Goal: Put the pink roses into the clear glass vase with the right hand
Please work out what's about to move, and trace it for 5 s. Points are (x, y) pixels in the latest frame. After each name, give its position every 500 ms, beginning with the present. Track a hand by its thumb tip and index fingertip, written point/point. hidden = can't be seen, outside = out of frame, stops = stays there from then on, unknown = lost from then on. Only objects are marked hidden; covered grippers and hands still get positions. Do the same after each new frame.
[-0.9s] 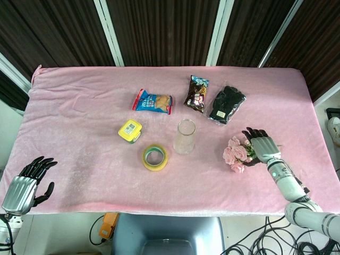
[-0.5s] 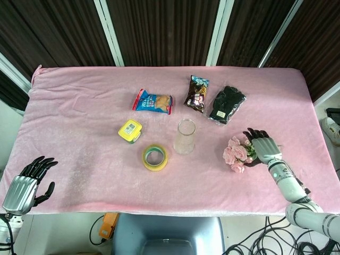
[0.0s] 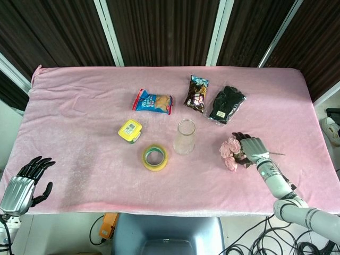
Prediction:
pink rose bouquet: (237, 154) (240, 147) (237, 131) (214, 112) (184, 102) (178, 97) (177, 102) (185, 116) (188, 123) (186, 123) (184, 124)
right robot hand: (237, 161)/(233, 133) (241, 151)/(238, 132) (240, 133)/(237, 117) (216, 109)/(213, 93) (188, 98)/(180, 82) (183, 93)/(176, 78) (181, 99)/(174, 85) (186, 115)/(174, 97) (194, 122)/(186, 87) (214, 142)/(212, 106) (234, 162)/(238, 126)

